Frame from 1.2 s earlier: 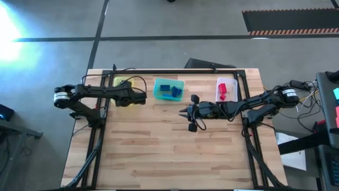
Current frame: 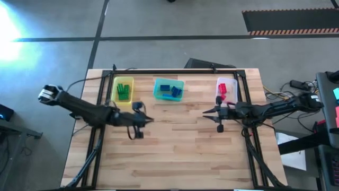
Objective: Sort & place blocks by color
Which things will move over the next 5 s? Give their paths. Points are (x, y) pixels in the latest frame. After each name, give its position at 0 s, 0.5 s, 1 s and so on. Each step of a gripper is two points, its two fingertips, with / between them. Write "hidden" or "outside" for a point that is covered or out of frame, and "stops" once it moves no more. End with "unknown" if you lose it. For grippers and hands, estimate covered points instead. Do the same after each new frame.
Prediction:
robot's left gripper: (155, 121)/(155, 121) (141, 114)/(141, 114) (136, 113)/(136, 113) stops
robot's right gripper: (203, 115)/(202, 113) (208, 115)/(208, 112) (211, 111)/(211, 109) (216, 108)/(217, 105) stops

